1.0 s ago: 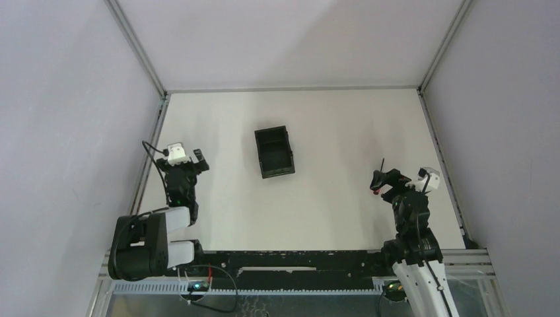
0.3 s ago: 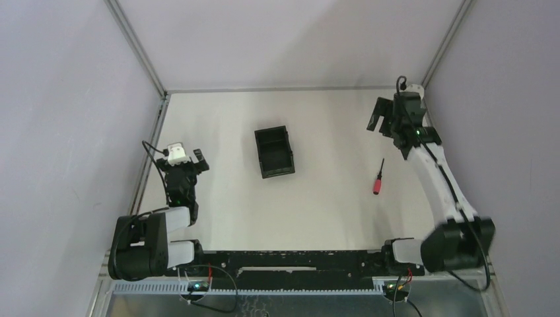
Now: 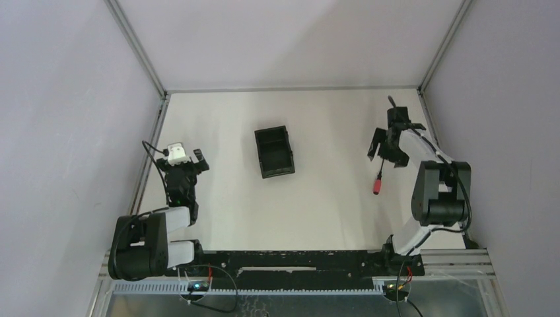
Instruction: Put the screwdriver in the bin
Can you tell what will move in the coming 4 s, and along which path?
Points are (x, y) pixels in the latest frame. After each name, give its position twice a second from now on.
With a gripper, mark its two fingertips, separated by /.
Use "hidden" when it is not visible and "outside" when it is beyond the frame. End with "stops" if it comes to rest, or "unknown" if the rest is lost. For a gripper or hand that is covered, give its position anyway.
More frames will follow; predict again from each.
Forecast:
red-handled screwdriver: (379, 178) (379, 173) (386, 133) (330, 130) (270, 138) (274, 148) (277, 158) stops
right gripper: (370, 158)/(396, 166) (374, 170)/(381, 173) (383, 132)/(388, 134) (327, 130)/(332, 130) (267, 139)/(273, 136) (268, 143)/(277, 140) (268, 147)/(283, 144) (311, 161)/(344, 159) (338, 190)/(369, 191)

